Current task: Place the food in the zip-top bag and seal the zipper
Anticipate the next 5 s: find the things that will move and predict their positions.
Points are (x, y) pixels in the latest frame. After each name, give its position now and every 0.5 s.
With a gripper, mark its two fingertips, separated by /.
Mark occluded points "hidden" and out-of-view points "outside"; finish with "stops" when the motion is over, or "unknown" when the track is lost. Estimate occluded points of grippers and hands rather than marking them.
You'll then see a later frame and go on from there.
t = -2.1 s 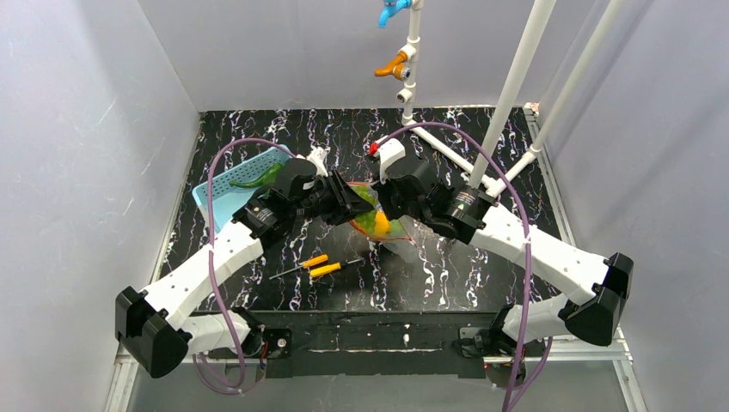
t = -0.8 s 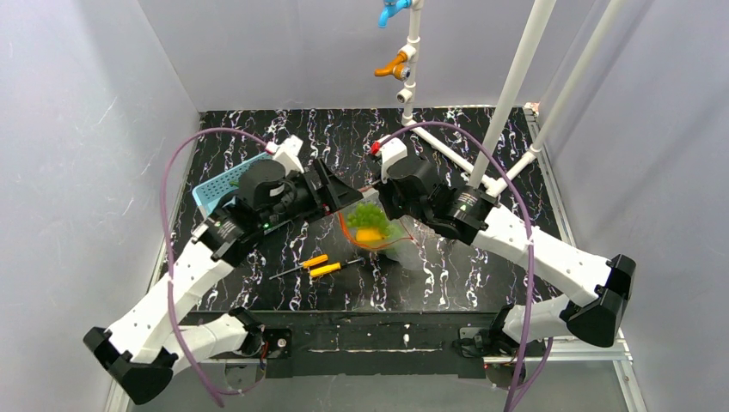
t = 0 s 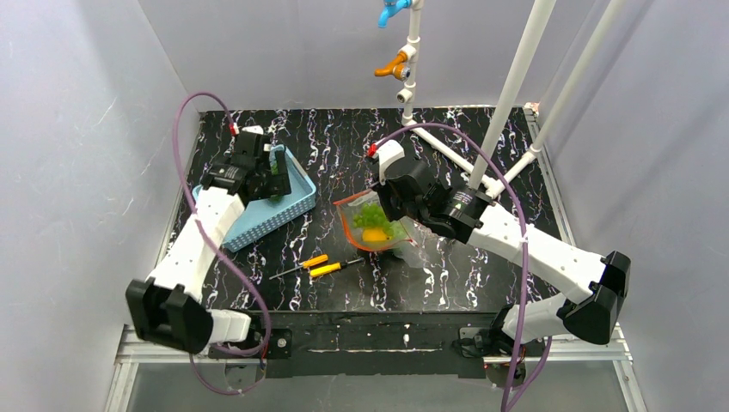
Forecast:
dark green avocado: (273, 190) (273, 190) (273, 190) (273, 190) hidden (270, 184) hidden hidden (353, 222) (351, 223) (352, 233)
robot's left gripper: (245, 193)/(280, 189) (249, 181)/(280, 178) (259, 194)/(289, 192) (262, 193)/(286, 192) (265, 191)/(282, 190) (260, 183)/(277, 182) (257, 182)/(276, 180) (290, 212)/(303, 211) (340, 233)/(348, 236) (342, 232)/(355, 229) (341, 226)/(361, 220)

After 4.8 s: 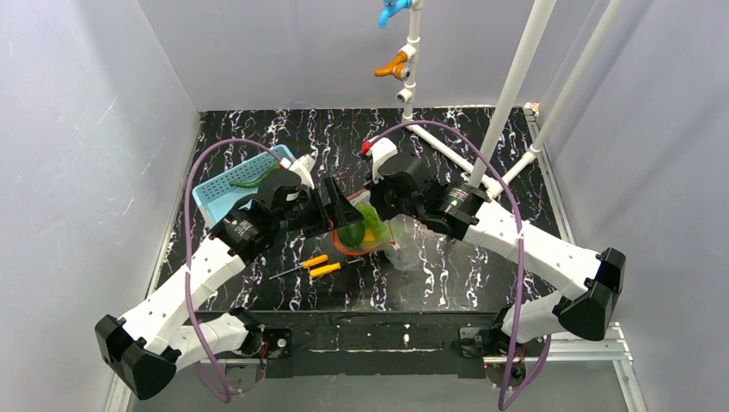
robot's left gripper: (339, 225)/(362, 219) (315, 213)/(344, 210) (266, 205)/(303, 205) (239, 195)/(273, 189) (225, 199)/(246, 178) (239, 207)/(250, 185) (237, 199)/(243, 182) (237, 202)/(237, 186) (237, 199)/(236, 187) (236, 195)/(236, 188) (236, 193)/(236, 190)

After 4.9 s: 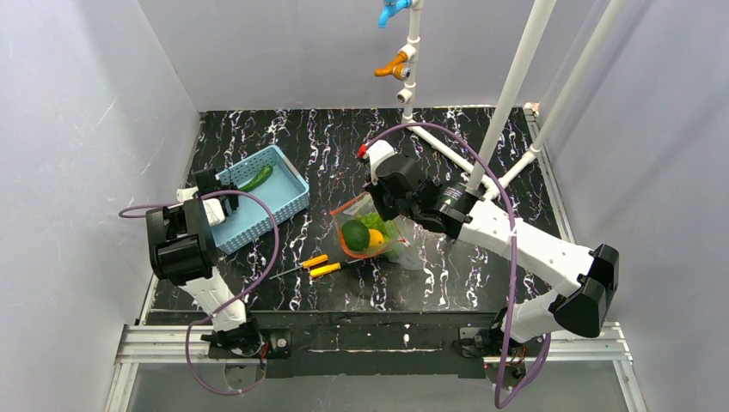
dark green avocado: (355, 236) (355, 236) (351, 234) (347, 231) (341, 232) (339, 233) (341, 231) hidden hidden hidden (349, 243)
long green cucumber: (253, 181) (247, 173) (251, 174) (278, 185) (316, 204) (339, 209) (353, 217) (359, 228) (372, 236) (378, 242) (382, 246)
yellow lemon: (372, 239) (372, 239) (368, 237) (364, 236) (357, 236) (355, 238) (355, 240) (347, 246) (355, 242) (360, 249) (362, 255)
round bumpy green fruit: (390, 240) (390, 240) (386, 241) (383, 243) (375, 245) (376, 247) (381, 248) (373, 258) (379, 253) (382, 258) (384, 262)
robot's left gripper: (236, 193)/(236, 190) (230, 186)/(231, 183) (219, 166)/(221, 164) (254, 169)/(256, 169) (301, 180)/(303, 181) (327, 190)/(330, 191) (338, 196)/(341, 196) (349, 216)/(352, 217) (340, 227)/(361, 230) (310, 206)/(341, 214) (308, 219)/(323, 221)
robot's right gripper: (376, 201)/(376, 201) (376, 201)/(376, 201) (373, 201)/(373, 201) (365, 194)/(365, 194) (360, 197)/(360, 197) (357, 200)/(357, 200) (357, 194)/(357, 194) (354, 195)/(354, 195) (356, 195)/(356, 195) (364, 208)/(364, 208) (364, 213)/(364, 213)

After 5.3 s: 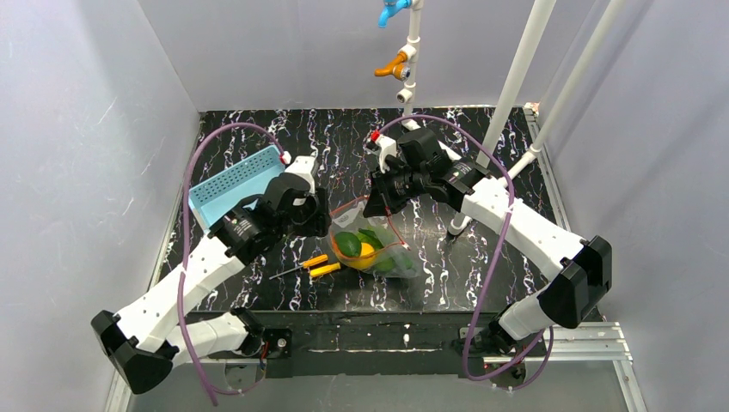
clear zip-top bag with red zipper: (375, 238) (374, 239) (364, 237) (361, 239) (360, 238) (359, 236) (358, 232) (358, 228) (364, 235) (367, 240) (369, 242)
robot's left gripper: (314, 218)/(329, 221) (332, 219)/(332, 219) (321, 211)/(321, 211) (321, 212)/(321, 212) (319, 211)/(319, 211) (319, 211)/(319, 211) (293, 208)/(317, 210) (333, 199)/(349, 231) (367, 202)/(370, 239) (372, 194)/(374, 232) (378, 191)/(378, 228)
robot's right gripper: (364, 213)/(364, 213) (365, 215)/(366, 215) (381, 232)/(397, 216) (382, 255)/(397, 228) (381, 257)/(392, 233) (382, 242)/(385, 235) (377, 222)/(378, 220) stops

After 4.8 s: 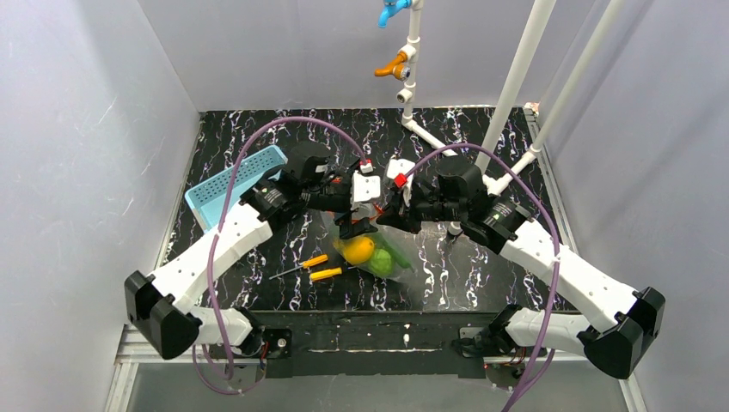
long green cucumber: (388, 249) (388, 251) (390, 242) (392, 242) (393, 242) (393, 242) (392, 244) (398, 241) (400, 244) stops
robot's left gripper: (378, 192)/(378, 228) (373, 210)/(373, 210) (371, 210)/(371, 210) (372, 211)/(372, 211) (372, 212)/(372, 212) (372, 212)/(372, 212) (371, 212)/(371, 212) (378, 193)/(381, 222) (391, 188)/(394, 204) (395, 195)/(395, 199) (394, 197)/(394, 198)
robot's right gripper: (376, 219)/(377, 217) (382, 223)/(386, 211) (390, 219)/(393, 209) (387, 215)/(389, 207) (386, 209)/(387, 205) (383, 211)/(387, 198) (383, 211)/(384, 203) (381, 205)/(381, 205) stops

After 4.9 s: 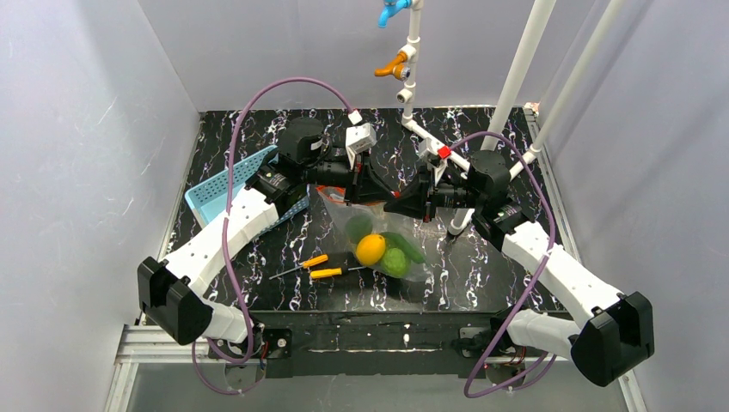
clear zip-top bag with red zipper: (376, 233) (376, 232) (370, 222) (376, 222) (382, 222) (383, 223) (384, 221) (384, 206) stops
dark green avocado: (359, 228) (359, 227) (349, 230) (355, 234) (362, 237) (361, 238) (365, 232) (365, 225) (364, 211) stops
long green cucumber: (403, 245) (403, 244) (398, 222) (399, 221) (404, 221) (403, 221) (410, 227) (411, 219) hidden hidden hidden
yellow lemon: (370, 249) (371, 248) (373, 241) (379, 241) (386, 242) (386, 242) (388, 242) (386, 228) (387, 208) stops
bunch of green grapes: hidden hidden (360, 249) (365, 252) (373, 255) (373, 255) (374, 255) (374, 246) (377, 234) stops
round bumpy green fruit: (394, 262) (394, 260) (396, 242) (400, 239) (407, 239) (407, 240) (410, 246) (408, 238) (410, 222) stops
robot's left gripper: (395, 197)/(395, 197) (388, 198)/(388, 198) (361, 200)/(361, 201) (343, 210)/(343, 211) (330, 219)/(330, 220) (326, 222)/(327, 223) (312, 209)/(333, 229) (274, 197)/(307, 210) (255, 203)/(289, 214) (249, 208)/(282, 219) (231, 212)/(265, 225)
robot's right gripper: (384, 206)/(384, 206) (389, 204)/(389, 204) (404, 189)/(404, 189) (413, 187)/(413, 187) (419, 185)/(419, 185) (420, 187)/(420, 187) (414, 180)/(414, 180) (406, 158)/(406, 158) (396, 168)/(407, 163) (372, 176)/(399, 159) (423, 186)/(458, 163)

